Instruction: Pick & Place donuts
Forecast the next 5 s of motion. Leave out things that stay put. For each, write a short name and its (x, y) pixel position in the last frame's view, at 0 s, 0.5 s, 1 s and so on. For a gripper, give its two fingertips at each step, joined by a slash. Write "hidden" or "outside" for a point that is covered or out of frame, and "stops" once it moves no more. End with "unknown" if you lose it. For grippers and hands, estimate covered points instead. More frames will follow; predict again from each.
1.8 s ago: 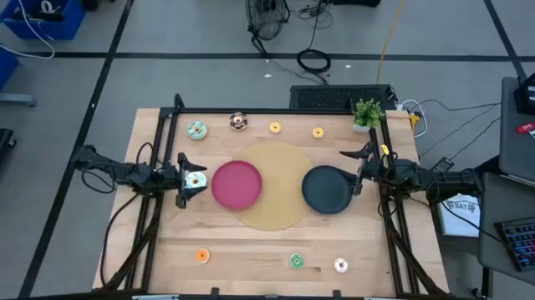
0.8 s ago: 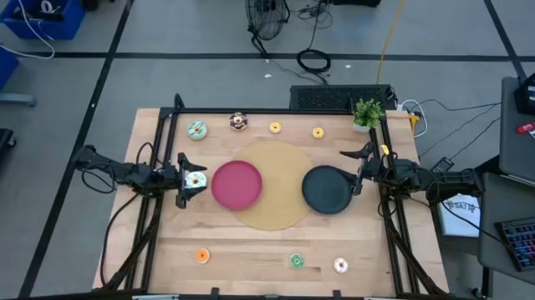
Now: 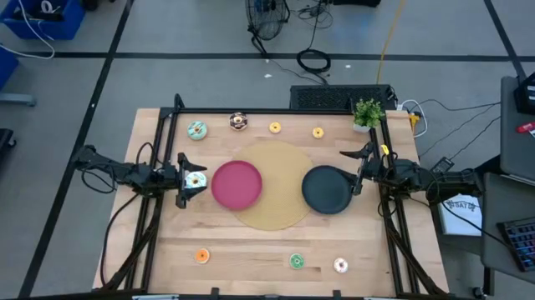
small yellow donut: (318, 133) (318, 133) (318, 133) (318, 133) (318, 133) hidden hidden hidden hidden hidden (315, 144)
robot's right gripper: (335, 168)/(340, 153) (335, 168)/(340, 153) (336, 167)/(340, 153) (342, 154)/(344, 147) (336, 140)/(347, 131) (313, 133)/(324, 125) (311, 133)/(321, 126) (314, 135)/(324, 129) (313, 136)/(320, 132) (312, 134)/(318, 130) (313, 145)/(318, 140)

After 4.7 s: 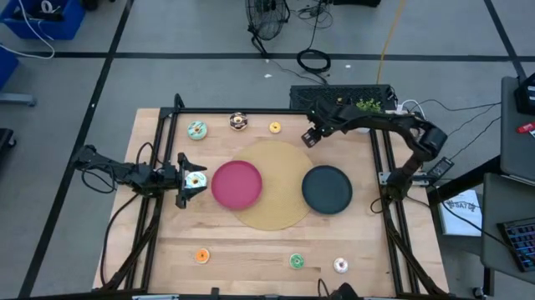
small yellow donut: hidden (317, 149) (327, 172) (337, 180) (336, 182) (335, 183) (334, 183) hidden hidden (334, 183) (334, 183)
robot's right gripper: (311, 135)/(317, 130) (316, 155)/(320, 150) (328, 177)/(333, 172) (336, 185)/(340, 179) (334, 185)/(338, 179) (331, 186)/(339, 177) (320, 181)/(326, 171) (315, 199)/(309, 188) (343, 250)/(327, 238) (331, 277)/(323, 258) (340, 266)/(340, 249)

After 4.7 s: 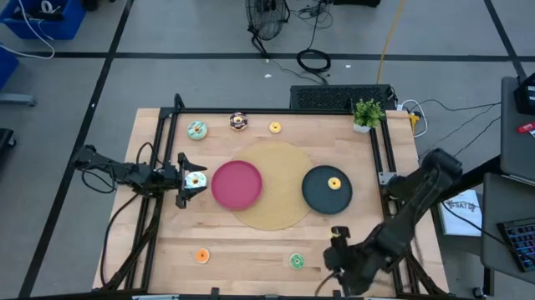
robot's right gripper: (331, 274)/(328, 255) (339, 266)/(340, 249) (341, 266)/(341, 250) (346, 268)/(346, 252) (340, 259)/(341, 245) (345, 281)/(343, 265) (344, 275)/(343, 259) (332, 271)/(330, 256) (340, 275)/(339, 259) (338, 275)/(337, 260) (337, 270)/(336, 258)

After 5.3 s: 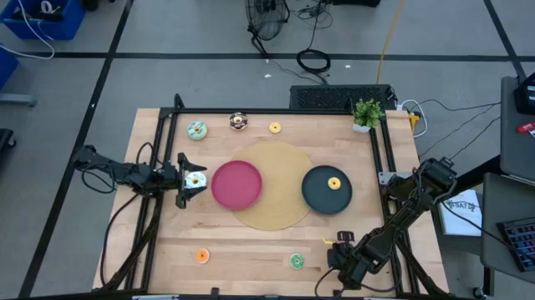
white sprinkled donut: hidden (323, 255) (319, 231) (329, 206) (339, 192) (341, 194) stops
robot's right gripper: (336, 268)/(335, 258) (324, 257)/(323, 249) (320, 239)/(318, 230) (331, 198)/(333, 191) (343, 193)/(346, 187) (341, 196)/(344, 191) (340, 199)/(344, 193) (339, 201)/(344, 191) (339, 201)/(344, 192) (325, 209)/(327, 199) (309, 263)/(303, 249)

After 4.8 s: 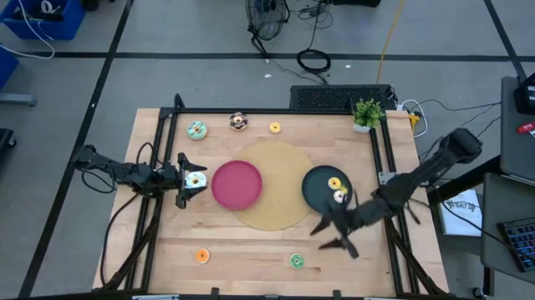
robot's right gripper: (317, 246)/(310, 233) (303, 266)/(298, 253) (303, 267)/(297, 253) (301, 269)/(294, 252) (298, 267)/(292, 251) (300, 268)/(294, 254) stops

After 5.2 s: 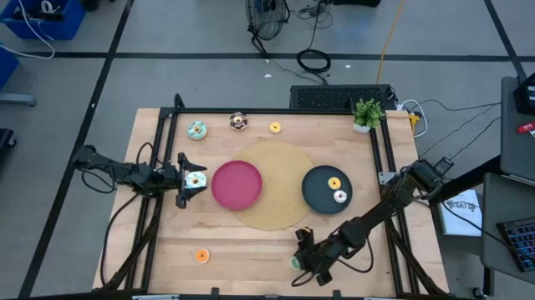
green donut: (296, 262) (298, 260) hidden hidden hidden (321, 200) (321, 187) (322, 178) stops
robot's right gripper: (298, 268)/(294, 256) (301, 266)/(297, 254) (297, 251)/(296, 239) (304, 232)/(306, 221) (315, 226)/(318, 215) (318, 207)/(322, 196) (326, 192)/(331, 183) (317, 183)/(322, 174) stops

